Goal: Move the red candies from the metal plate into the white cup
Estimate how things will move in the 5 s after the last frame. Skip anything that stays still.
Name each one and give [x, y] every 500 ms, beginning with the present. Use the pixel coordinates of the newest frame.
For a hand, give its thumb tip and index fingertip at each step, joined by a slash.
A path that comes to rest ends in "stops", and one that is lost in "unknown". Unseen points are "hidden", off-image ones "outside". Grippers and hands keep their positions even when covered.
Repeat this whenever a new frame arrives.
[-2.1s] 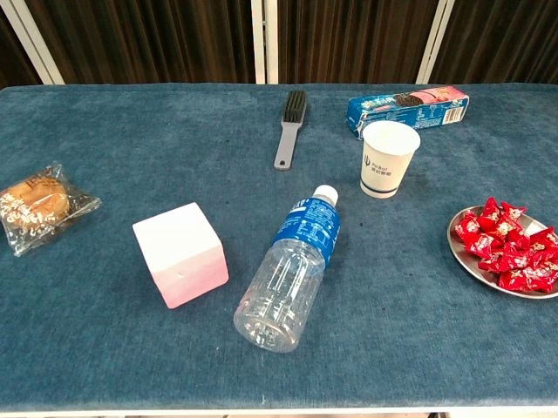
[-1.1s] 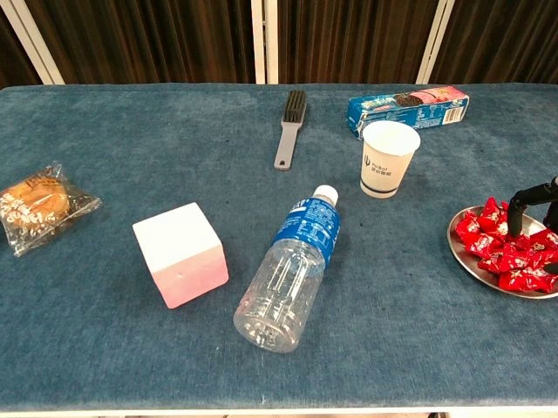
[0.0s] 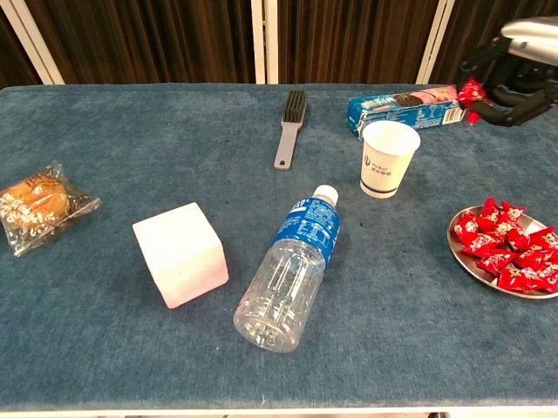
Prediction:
red wrapped candy: [472, 98] [403, 117] hidden hidden hidden hidden hidden hidden hidden hidden hidden
red wrapped candy: [506, 227] [506, 227] [506, 227] [505, 227] [502, 225] [510, 228] [512, 211] [440, 98] [386, 110] [383, 114] hidden
red wrapped candy: [532, 257] [532, 257] [532, 257] [531, 256] [524, 250] [516, 247] [522, 226] [454, 111] [400, 123] [396, 136] [394, 154]
red wrapped candy: [489, 215] [489, 215] [489, 215] [488, 215] [484, 214] [478, 215] [484, 220] stops
robot hand: [473, 106]/[459, 85] [404, 125]/[392, 107] [447, 151]/[415, 110] [554, 219]/[517, 181] [532, 258]/[507, 214] [513, 262]/[499, 219] [529, 233]/[506, 199] [460, 125]/[444, 86] [406, 131]/[390, 101] [405, 129]/[387, 104] [433, 135]/[411, 115]

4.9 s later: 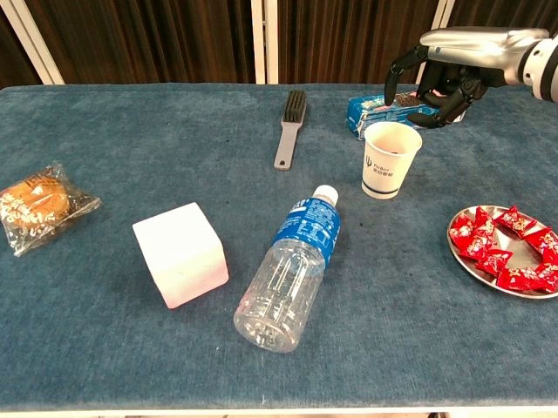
red wrapped candy: [484, 223] [484, 223] [484, 223] [485, 225] [488, 225] [469, 202] [420, 144] [387, 136] [378, 146] stops
robot hand: [409, 118]/[389, 103] [528, 204]/[500, 164] [504, 238]/[480, 207] [495, 237]/[473, 213] [494, 235]/[479, 217] [472, 211]/[463, 194] [421, 152]/[416, 134] [400, 130]/[389, 112] [442, 158]/[417, 126] [492, 219]/[459, 180] [496, 248]/[465, 213]

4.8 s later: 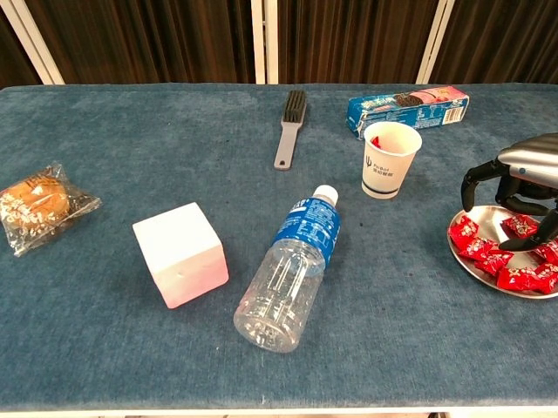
red wrapped candy: [463, 232] [464, 233] [471, 226] [460, 156] [424, 118] [389, 132] [389, 145] stops
red wrapped candy: [478, 249] [475, 249] [478, 237] [463, 164] [425, 125] [391, 137] [395, 150] stops
red wrapped candy: [493, 261] [497, 266] [497, 266] [496, 265] [496, 265] [496, 265] [496, 265] [496, 265] [494, 263] [492, 247] [477, 174]
robot hand: [500, 246]/[467, 209] [489, 251]/[462, 220] [488, 242]/[474, 217] [470, 173]/[467, 149] [433, 132]/[429, 111] [400, 136]/[390, 117] [451, 154]/[436, 128] [508, 228]/[486, 201] [509, 269]/[491, 246] [488, 256]/[481, 238] [472, 183]/[469, 165]

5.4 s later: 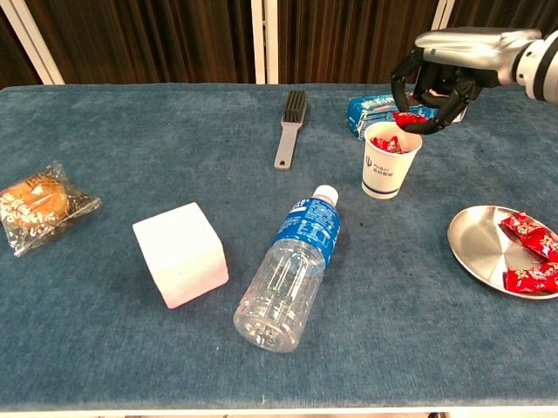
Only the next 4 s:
red wrapped candy: [410, 119] [396, 141] stops
red wrapped candy: [523, 280] [523, 280] [523, 280] [524, 279] [522, 273] [519, 236] [476, 168] [403, 123] [386, 135]
robot hand: [405, 128]/[404, 111] [411, 129]/[394, 107] [504, 218]/[479, 187] [541, 278]/[516, 244] [528, 283]/[515, 257] [517, 246]/[516, 226] [472, 177]/[475, 158] [406, 127]/[403, 111] [398, 130]/[388, 118]

